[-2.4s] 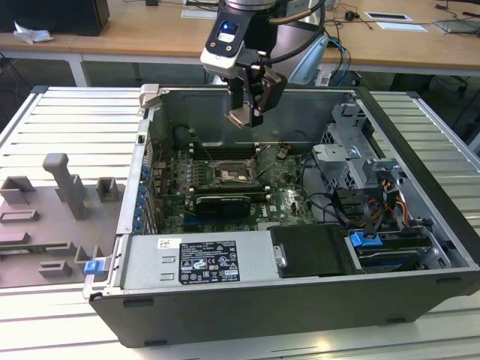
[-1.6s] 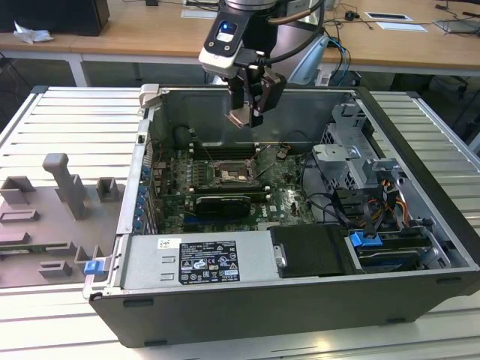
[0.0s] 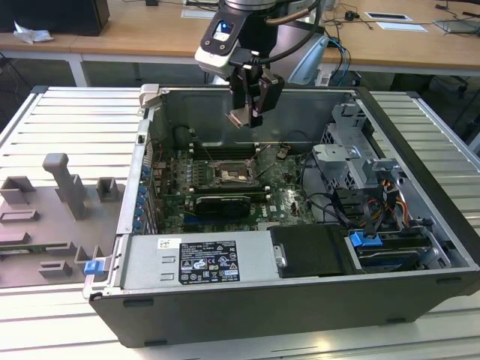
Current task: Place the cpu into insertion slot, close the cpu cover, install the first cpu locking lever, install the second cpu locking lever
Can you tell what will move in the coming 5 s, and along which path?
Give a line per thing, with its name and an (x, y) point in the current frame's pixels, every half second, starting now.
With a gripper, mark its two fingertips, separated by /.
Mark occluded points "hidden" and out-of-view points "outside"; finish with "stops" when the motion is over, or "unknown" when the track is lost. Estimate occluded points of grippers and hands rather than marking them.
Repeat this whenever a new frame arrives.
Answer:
square silver CPU chip: (242, 117) (242, 117) (242, 117) (242, 118) (242, 120) (242, 122) (241, 124) (241, 126) (241, 128) (241, 131) (240, 134)
gripper: (254, 128)/(240, 113) (254, 129)/(241, 113) (254, 129)/(241, 114) (254, 129)/(241, 114) (253, 132)/(243, 116) (252, 134)/(243, 118) (252, 136)/(243, 119) (251, 137)/(243, 121) (250, 140)/(243, 123) (249, 142)/(243, 126) (248, 146)/(244, 129)

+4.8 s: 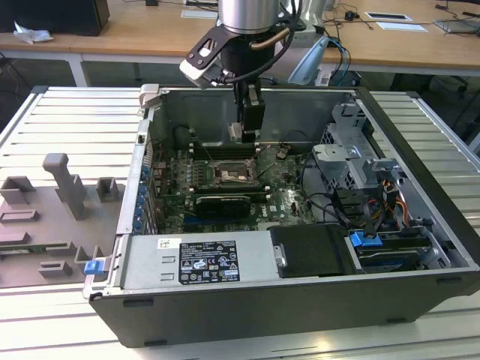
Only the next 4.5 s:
square silver CPU chip: (241, 132) (240, 137) (239, 142) (238, 148) (236, 152) (235, 156) (235, 159) (235, 163) stops
gripper: (248, 145)/(244, 128) (247, 148)/(243, 131) (246, 154)/(242, 137) (243, 159)/(240, 142) (241, 165)/(238, 148) (240, 168)/(237, 152) (238, 171)/(235, 155) (238, 175)/(235, 159) stops

